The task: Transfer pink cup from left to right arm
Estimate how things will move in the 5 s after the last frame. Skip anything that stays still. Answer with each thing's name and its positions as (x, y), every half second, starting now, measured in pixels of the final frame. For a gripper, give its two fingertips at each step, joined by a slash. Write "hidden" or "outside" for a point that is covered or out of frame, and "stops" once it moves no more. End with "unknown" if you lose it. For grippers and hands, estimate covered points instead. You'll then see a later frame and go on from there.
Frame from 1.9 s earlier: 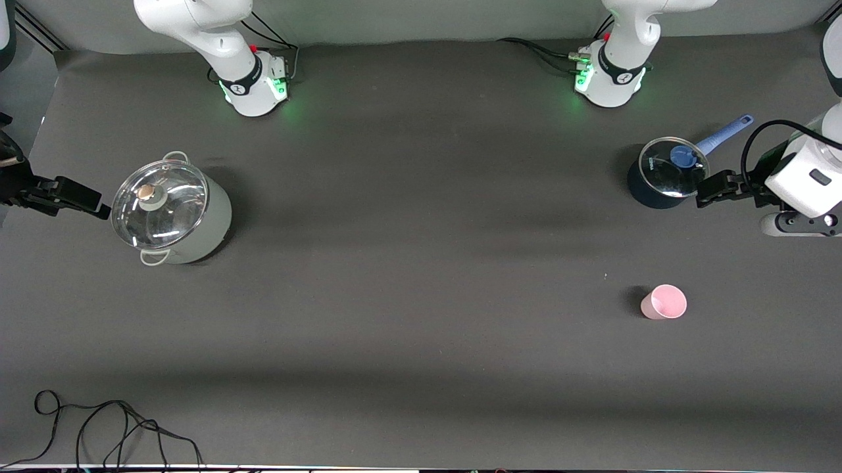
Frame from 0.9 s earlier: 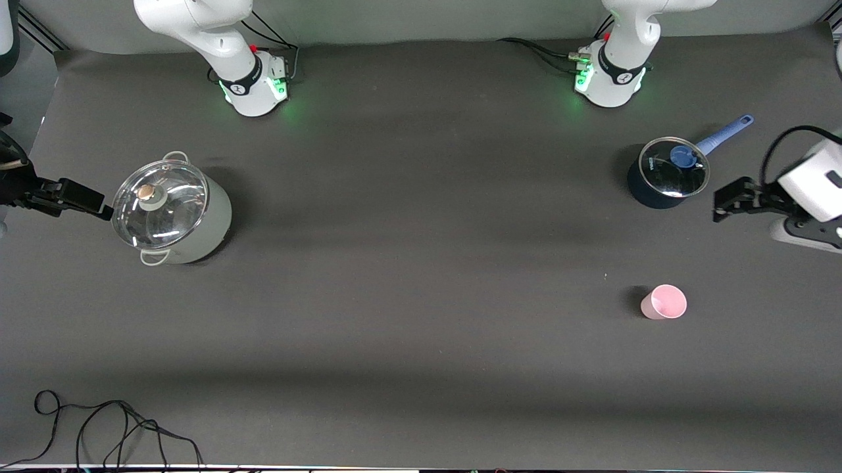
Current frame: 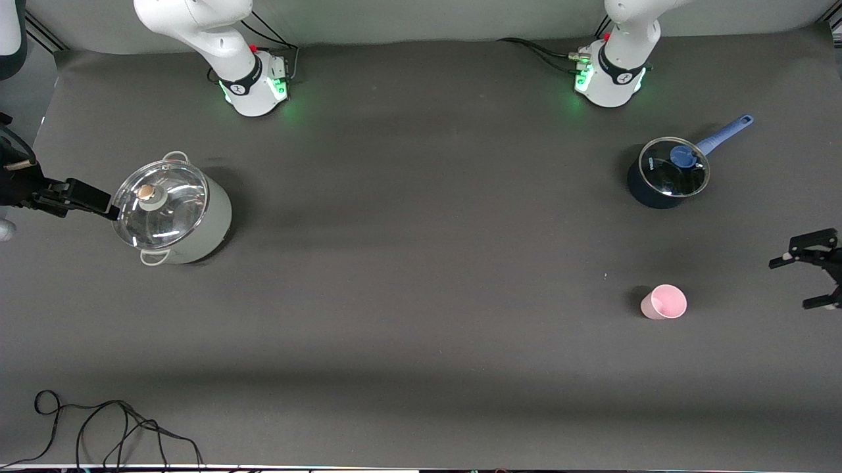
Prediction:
pink cup: (663, 302) (663, 302) (663, 302) (663, 302) (663, 302) (663, 302) (663, 303) (637, 306) (572, 313) (496, 279) (421, 223)
robot's left gripper: (770, 268)/(801, 305) (727, 276)/(747, 313) (694, 271)/(715, 305) (669, 272)/(692, 302) (651, 283)/(675, 314) (646, 292)/(670, 321) (644, 299)/(662, 320) (625, 300)/(642, 323) (554, 310)/(570, 334) (474, 271)/(492, 296) (410, 215)/(426, 243)
robot's right gripper: (68, 212)/(115, 215) (69, 212)/(116, 215) (69, 212)/(116, 215) (69, 212)/(116, 215) (69, 212)/(116, 215) (69, 212)/(116, 215) (69, 212)/(116, 215) (69, 212)/(116, 215) (71, 210)/(116, 215) (120, 195)/(146, 223) (201, 173)/(213, 214)

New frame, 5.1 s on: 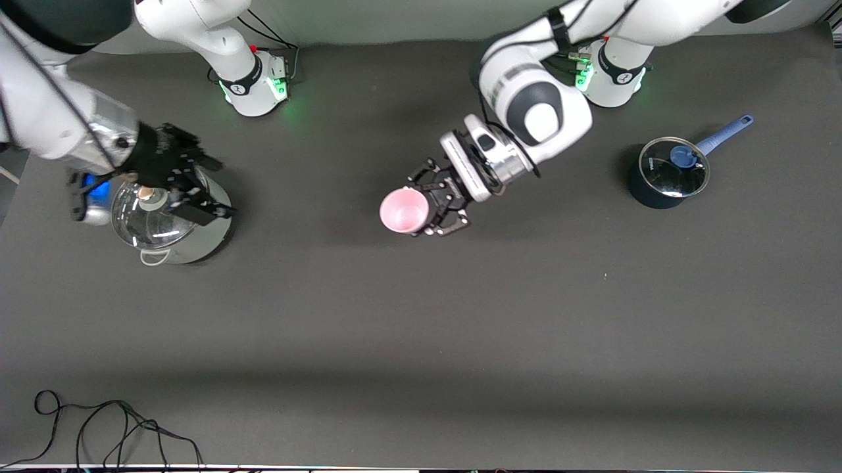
pink cup: (404, 210) (400, 211) (395, 211) (395, 212) (394, 212) (373, 216) (337, 224) (243, 224) (159, 231) (163, 262) (193, 276)
robot's left gripper: (397, 208)/(413, 236) (381, 201)/(398, 229) (385, 206)/(402, 234) (386, 207)/(404, 235) (386, 206)/(403, 234) (385, 206)/(403, 234) (389, 206)/(416, 244) (422, 234)/(453, 267) (442, 252)/(476, 280) (441, 256)/(470, 271) (459, 268)/(485, 277)
robot's right gripper: (219, 170)/(231, 213) (293, 153)/(307, 197) (347, 153)/(368, 193) (364, 176)/(384, 215) (377, 195)/(382, 206) (378, 200)/(380, 202) (353, 213)/(354, 215) (221, 210)/(222, 211) (117, 216)/(120, 217) (139, 261)/(141, 261) (174, 275)/(176, 276)

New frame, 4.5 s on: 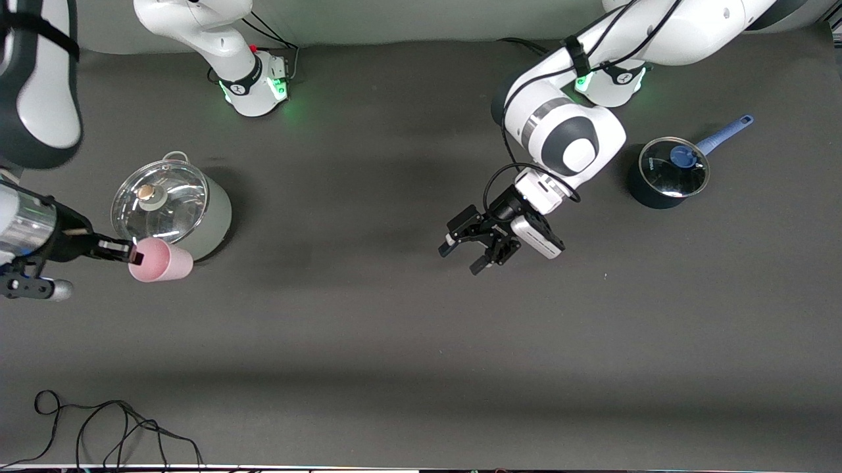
pink cup: (160, 261) (191, 275) (223, 271) (235, 271) (243, 272) stops
robot's left gripper: (442, 256)/(471, 272) (459, 267)/(485, 276) (459, 280)/(487, 296) (464, 303)/(491, 327) (509, 298)/(531, 318) (547, 274)/(575, 293) (612, 258)/(647, 280) (677, 240)/(723, 253) (674, 226)/(725, 223) (689, 232)/(740, 227) (700, 234)/(752, 228)
robot's right gripper: (138, 259)/(140, 259) (172, 275)/(173, 275) (206, 270)/(208, 270) (220, 275)/(221, 275) (222, 275)/(234, 276) (185, 243)/(221, 244) (131, 190)/(176, 192) (109, 178)/(158, 182) (110, 183)/(159, 187) (105, 183)/(154, 188) (90, 181)/(136, 186)

